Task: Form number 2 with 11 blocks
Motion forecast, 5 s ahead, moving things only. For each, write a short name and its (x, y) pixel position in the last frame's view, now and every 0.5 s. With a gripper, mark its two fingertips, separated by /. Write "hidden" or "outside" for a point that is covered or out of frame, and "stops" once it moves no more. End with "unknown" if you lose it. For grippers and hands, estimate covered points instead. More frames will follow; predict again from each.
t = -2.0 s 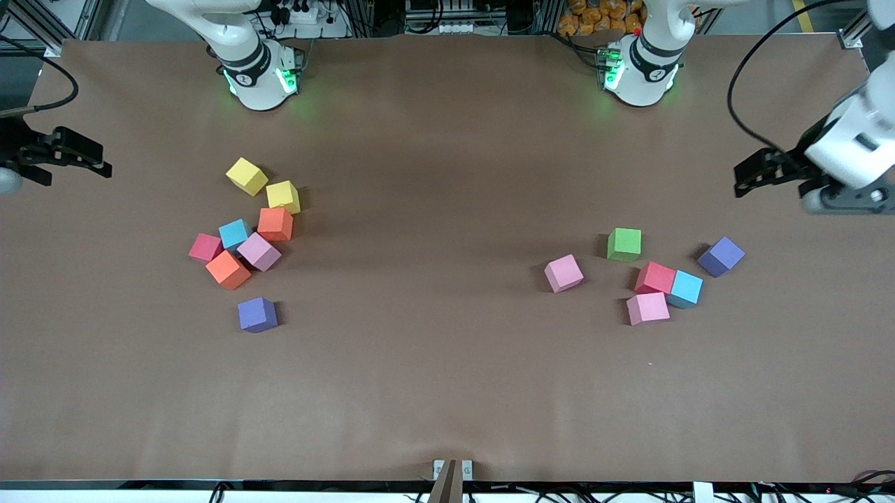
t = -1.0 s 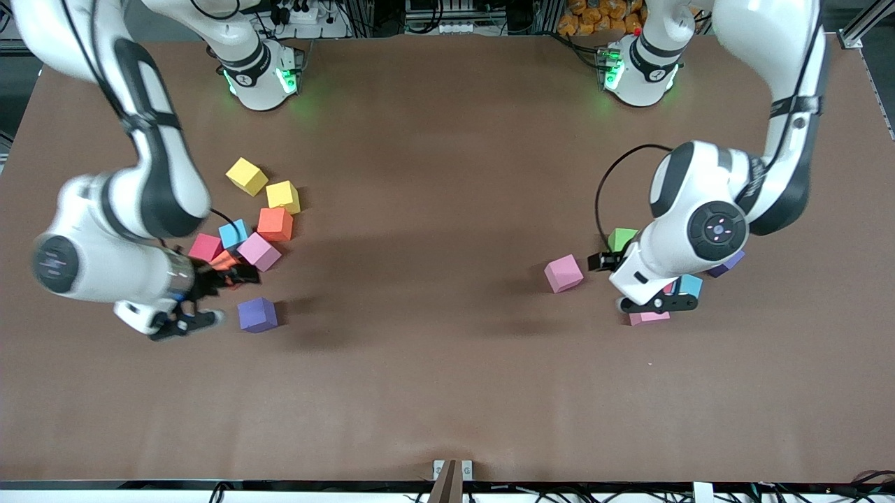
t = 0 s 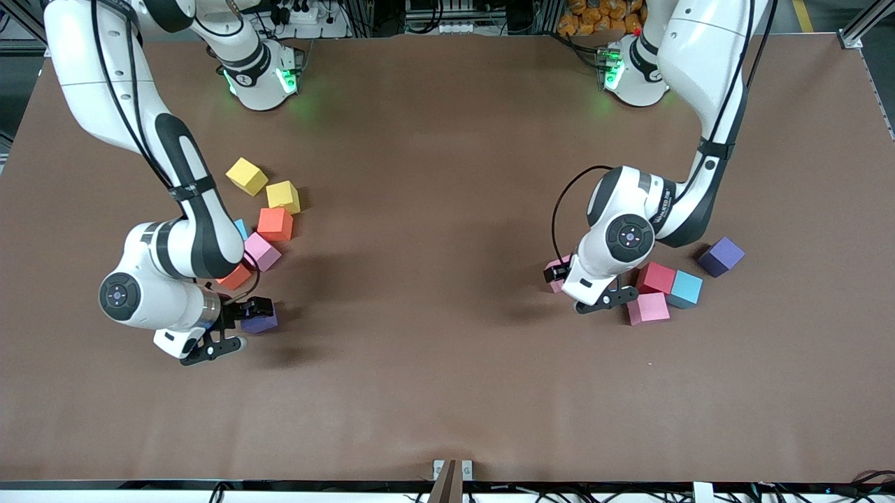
pink block: (562, 275) (562, 275) (557, 273) (507, 224) (460, 174) (445, 149) (444, 144) (442, 141) (443, 140) stops
robot's left gripper: (555, 277)/(591, 267) (549, 279)/(584, 268) (545, 275)/(566, 268) (495, 230)/(517, 228) (445, 163)/(466, 164) (434, 141)/(453, 142) (435, 142)/(454, 141) (432, 135)/(451, 134) (433, 135)/(452, 135) stops
robot's right gripper: (234, 324)/(269, 313) (238, 323)/(273, 313) (241, 322)/(272, 313) (248, 322)/(267, 314) (247, 321)/(266, 313) (247, 316)/(266, 308) (247, 315)/(267, 307) (248, 315)/(267, 307) (248, 315)/(268, 307) (249, 315)/(268, 307) (259, 313)/(274, 298)

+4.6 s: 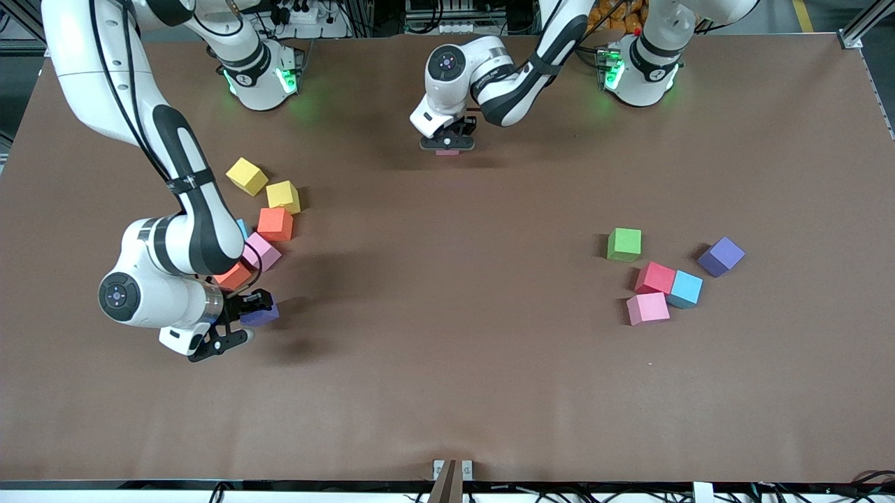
purple block: (259, 310) (266, 312) (268, 326) hidden hidden (368, 217) (393, 186) (416, 157) (425, 144) stops
robot's left gripper: (438, 136)/(457, 136) (439, 136)/(458, 136) (442, 130)/(475, 130) (434, 131)/(467, 131) (453, 143)/(490, 139) (516, 189)/(557, 186) (601, 223)/(642, 227) (616, 231)/(655, 237) (622, 242)/(660, 246) (620, 243)/(658, 245) (613, 242)/(649, 245)
robot's right gripper: (249, 315)/(268, 306) (257, 317)/(271, 299) (262, 337)/(266, 315) (279, 331)/(282, 308) (322, 291)/(323, 269) (354, 237)/(356, 216) (397, 194)/(398, 175) (420, 162)/(421, 145) (426, 150)/(428, 133) stops

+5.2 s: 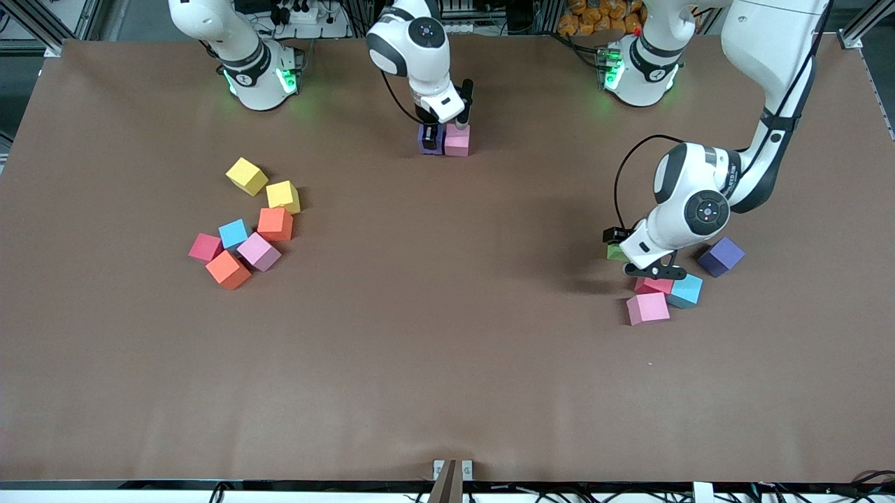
green block: (624, 245) (624, 245) (604, 239) (582, 225) (570, 208) (542, 190) (513, 168) (500, 152) (492, 144) (488, 142) (485, 141)
robot's left gripper: (611, 242)/(647, 245) (614, 244)/(637, 246) (607, 243)/(629, 242) (570, 225)/(591, 218) (570, 213)/(584, 198) (539, 200)/(547, 182) (509, 175)/(513, 155) (499, 162)/(501, 142) (491, 152)/(493, 132) (482, 150)/(484, 130) (481, 150)/(483, 131)
robot's right gripper: (432, 148)/(434, 132) (432, 148)/(435, 132) (431, 150)/(437, 123) (430, 151)/(437, 123) (401, 170)/(411, 139) (322, 226)/(344, 196) (252, 257)/(280, 227) (196, 276)/(229, 250) (205, 282)/(234, 257) (208, 282)/(236, 258) (216, 283)/(239, 261)

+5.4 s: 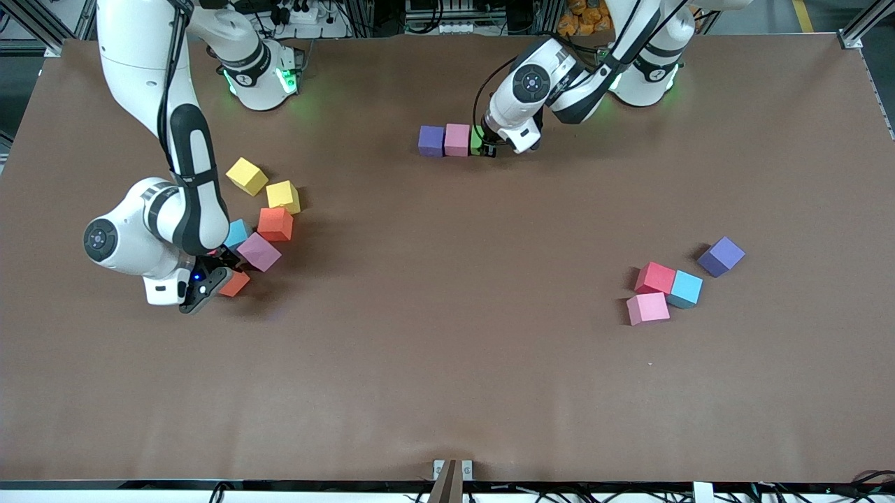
orange block: (228, 278) (236, 295) (273, 289) (308, 271) (332, 257) (352, 242) (389, 222) (430, 202) (458, 186) (472, 175) (478, 168)
robot's left gripper: (481, 150)/(483, 131) (481, 150)/(483, 131) (480, 151)/(482, 131) (478, 152)/(481, 122) (476, 153)/(480, 121) (470, 148)/(474, 116) (475, 153)/(481, 121) (512, 181)/(522, 147) (574, 211)/(596, 181) (625, 234)/(660, 218) (633, 278)/(672, 270)
robot's right gripper: (222, 286)/(238, 270) (228, 304)/(243, 285) (267, 293)/(286, 277) (301, 276)/(322, 265) (320, 258)/(343, 249) (341, 242)/(365, 237) (378, 222)/(402, 220) (420, 200)/(443, 201) (452, 184)/(473, 185) (464, 172)/(485, 173) (467, 166)/(488, 167)

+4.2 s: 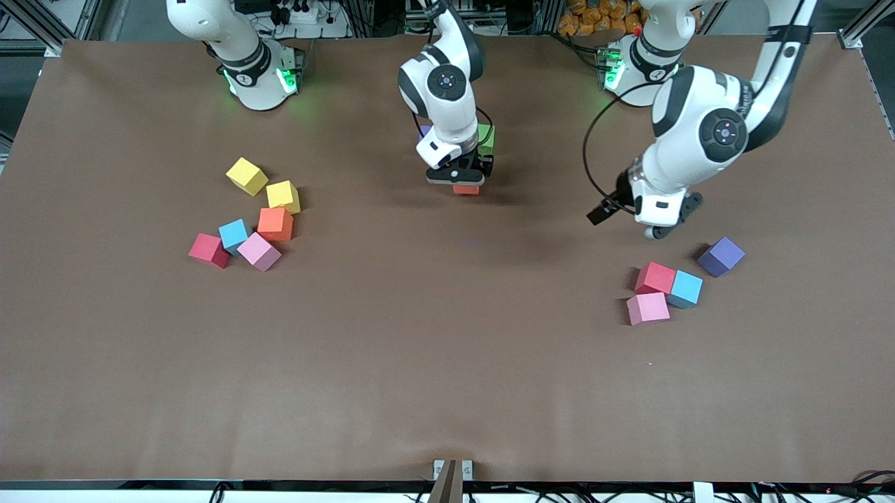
orange block: (467, 180) (475, 171) (479, 167) (475, 165) (475, 164) (477, 163) (478, 163) hidden (478, 163) stops
pink block: (647, 309) (647, 309) (647, 309) (647, 309) (647, 309) (647, 309) (647, 309) (647, 309) (644, 310) (604, 299) hidden
robot's left gripper: (592, 218)/(620, 194) (642, 251)/(680, 240) (633, 289)/(673, 284) (645, 303)/(685, 302) (641, 313)/(680, 311) (636, 315)/(674, 312) (635, 313)/(673, 310) (634, 313)/(669, 310) (635, 313)/(658, 312) (599, 303)/(623, 302) (531, 275)/(555, 272)
robot's right gripper: (456, 179)/(478, 181) (466, 169)/(487, 170) (469, 166)/(490, 167) (464, 167)/(484, 168) (465, 164)/(486, 166) (467, 164)/(488, 166) (467, 164)/(489, 166) (460, 166)/(493, 170) (453, 188)/(488, 191) (386, 239)/(423, 230) (303, 274)/(340, 255)

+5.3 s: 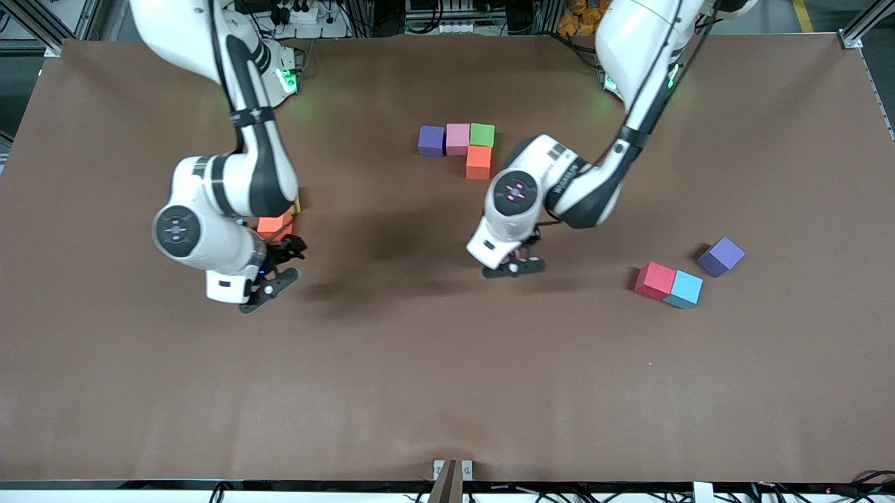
pink block: hidden (487, 229) (484, 217) (484, 207) (483, 199) (482, 195) stops
pink block: hidden (259, 251) (259, 251) (256, 258) (255, 262) (260, 269) (271, 275) (303, 262) (334, 249) (347, 242) (355, 238)
robot's left gripper: (493, 251)/(516, 247) (468, 227)/(491, 224) (462, 215)/(484, 214) (464, 202)/(485, 201) (470, 196)/(491, 196) (468, 193)/(489, 193) (470, 190)/(490, 190) (468, 187)/(488, 187) (468, 185)/(489, 185) (467, 184)/(491, 185) (462, 186)/(496, 186)
robot's right gripper: (268, 280)/(301, 256) (234, 275)/(260, 248) (244, 262)/(267, 235) (237, 274)/(261, 247) (239, 276)/(264, 251) (251, 276)/(267, 259) (263, 284)/(280, 269) (296, 270)/(314, 255) (329, 254)/(346, 238) (347, 246)/(361, 227) (353, 245)/(363, 224)

